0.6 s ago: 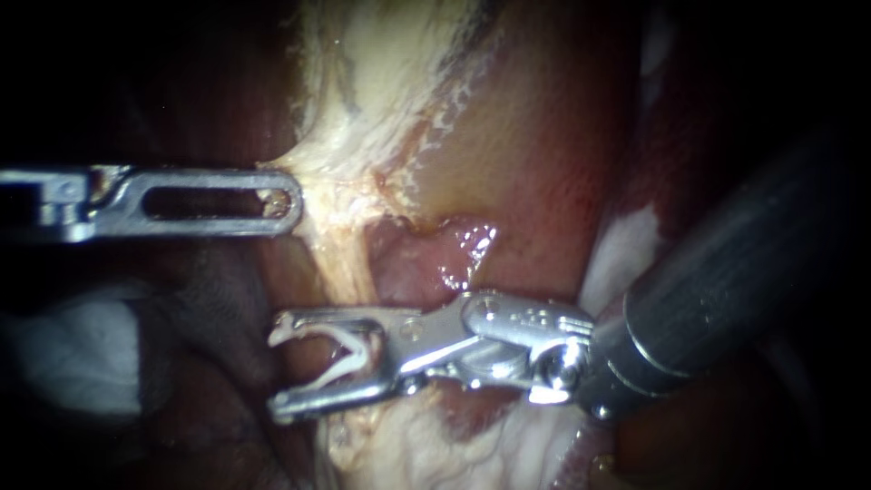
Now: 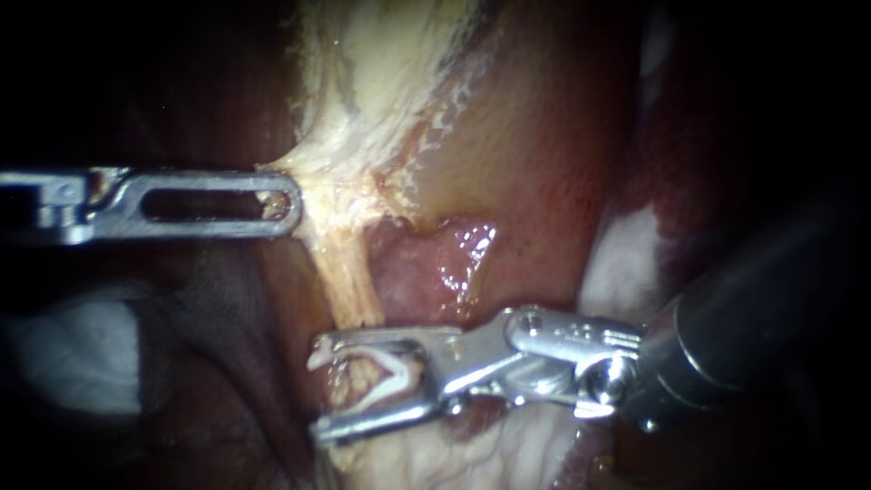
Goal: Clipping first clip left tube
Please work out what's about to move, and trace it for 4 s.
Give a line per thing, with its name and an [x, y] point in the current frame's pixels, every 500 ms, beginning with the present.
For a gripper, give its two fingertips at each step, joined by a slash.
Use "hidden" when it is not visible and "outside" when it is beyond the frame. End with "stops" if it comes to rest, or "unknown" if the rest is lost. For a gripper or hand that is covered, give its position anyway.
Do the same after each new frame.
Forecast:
white surgical clip: [363, 382] [377, 376] [391, 369] [398, 362] [393, 355] [392, 366] [375, 389] [349, 411] [342, 401]
pale tissue tube: [350, 308] [349, 309] [349, 311] [346, 313] [341, 316] [342, 321] [338, 328] [330, 334] [330, 333]
left gripper: [301, 204]/[295, 195] [300, 207]/[295, 198] [300, 210]/[294, 200] [300, 213]/[294, 204] [302, 219]/[297, 209] [305, 223]/[300, 213] stops
right gripper: [314, 347]/[313, 434] [329, 339]/[326, 426] [344, 332]/[339, 419] [353, 325]/[347, 411] [351, 321]/[343, 402] [344, 331]/[345, 416] [323, 353]/[329, 441] [295, 375]/[302, 464] [291, 387]/[292, 421]

